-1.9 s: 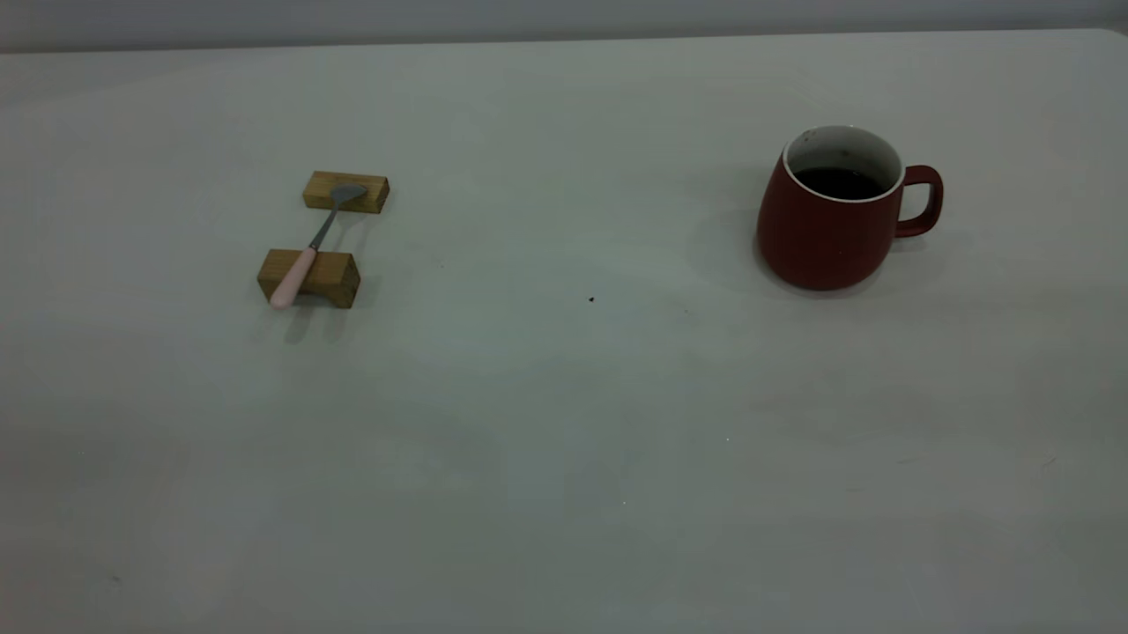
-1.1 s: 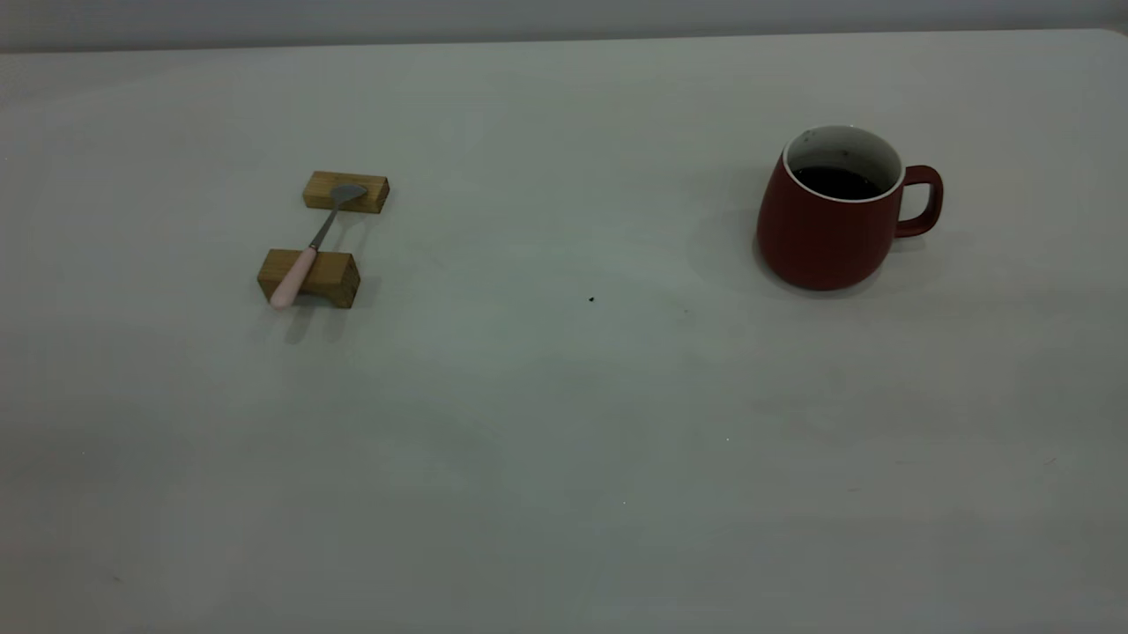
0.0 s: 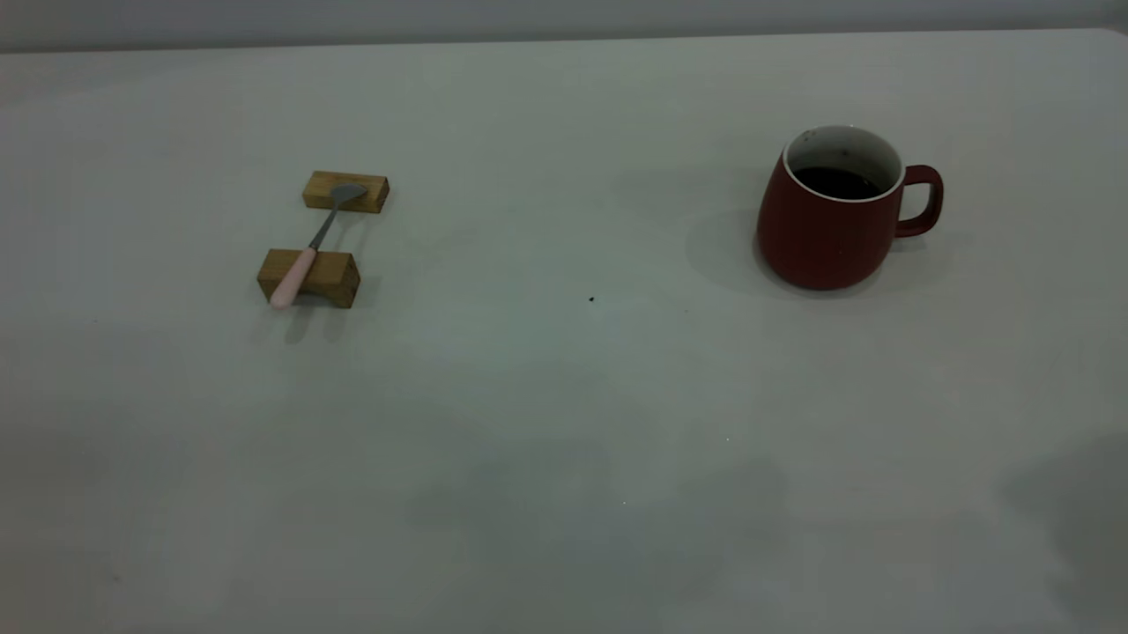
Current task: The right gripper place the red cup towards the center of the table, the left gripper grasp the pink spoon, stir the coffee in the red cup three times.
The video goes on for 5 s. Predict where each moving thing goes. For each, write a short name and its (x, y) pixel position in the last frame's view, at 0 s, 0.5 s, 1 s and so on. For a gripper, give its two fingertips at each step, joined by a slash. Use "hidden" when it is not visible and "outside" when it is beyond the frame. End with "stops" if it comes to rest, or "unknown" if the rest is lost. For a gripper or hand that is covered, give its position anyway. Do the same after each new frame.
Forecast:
red cup: (839, 208) (839, 208) (839, 208) (838, 208) (814, 207) (757, 213) (661, 228) (598, 241) stops
robot's right gripper: outside outside (1017, 176)/(1036, 110) (968, 212)/(967, 148) (915, 226)/(908, 162) (823, 245)/(819, 182) (715, 259)/(718, 196) (649, 268)/(661, 207) (643, 218)/(678, 171) outside outside

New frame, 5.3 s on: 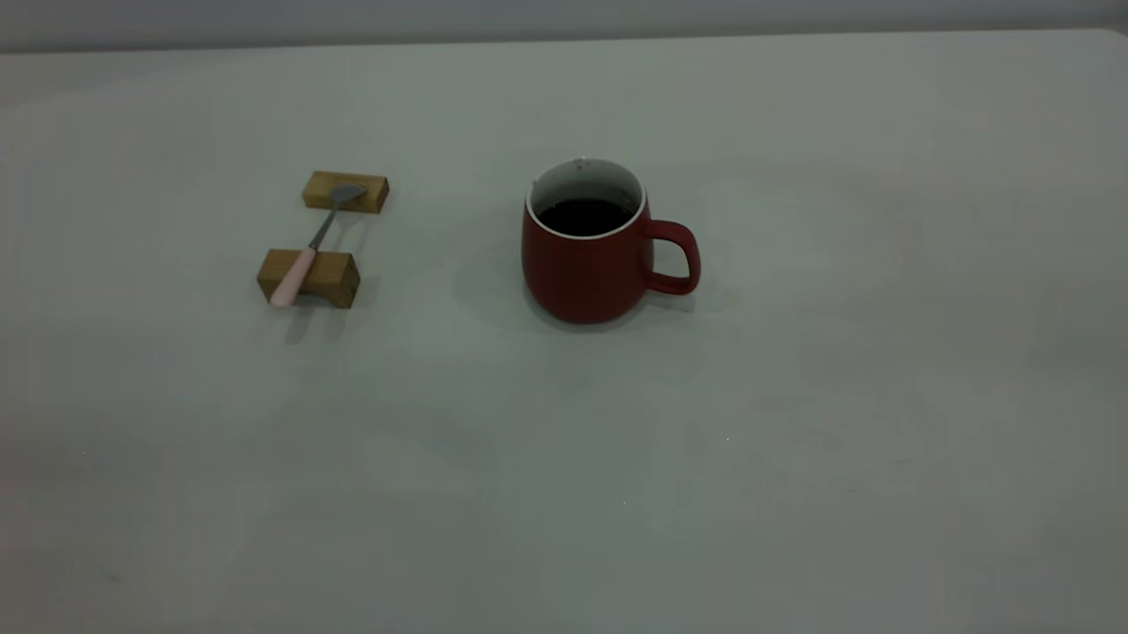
pink-handled spoon: (316, 245) (316, 245) (316, 245) (316, 245) (316, 245) (316, 245) (316, 245) (316, 245) (316, 245) (387, 187) (492, 103)
robot's left gripper: outside outside outside outside outside outside (135, 187)/(231, 183) (215, 264)/(298, 263) (247, 311)/(321, 308) (304, 303)/(324, 302) (483, 134)/(495, 112)

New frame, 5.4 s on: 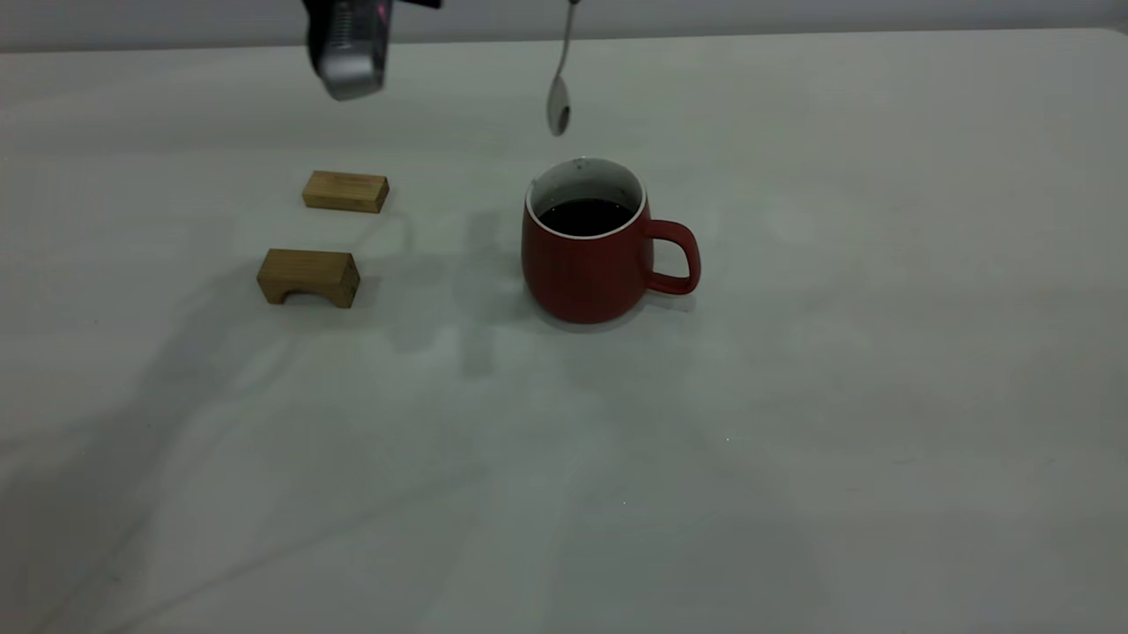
pink-handled spoon: (567, 42) (597, 112) (609, 165) (598, 179) (586, 190) (574, 182) (614, 188) (575, 177) (622, 198) (575, 201) (581, 196)
robot's left gripper: outside (629, 74)/(625, 61) (640, 112)/(635, 98) (629, 139)/(626, 124) (649, 116)/(646, 103) (611, 121)/(608, 106) (646, 158)/(644, 145) (616, 115)/(613, 99) (663, 173)/(663, 156) (612, 162)/(612, 147) (619, 156)/(617, 125)

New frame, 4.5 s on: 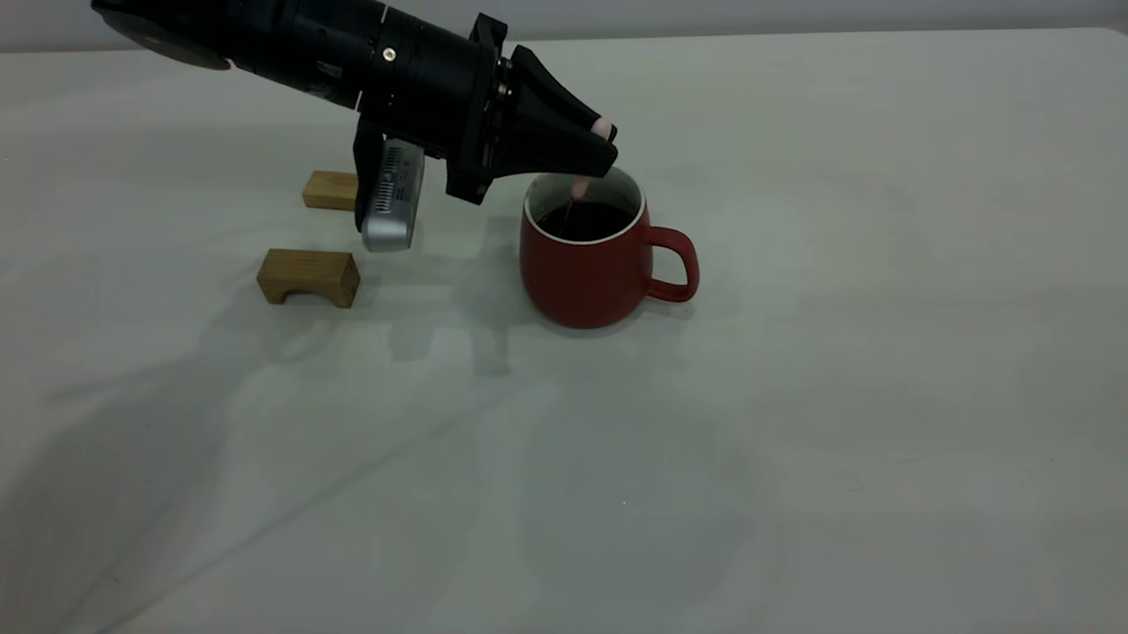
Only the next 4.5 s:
pink-handled spoon: (573, 201) (582, 196) (612, 199) stops
robot's left gripper: (613, 161)/(612, 145) (619, 157)/(617, 124) (575, 164)/(603, 98) outside outside outside outside outside stops

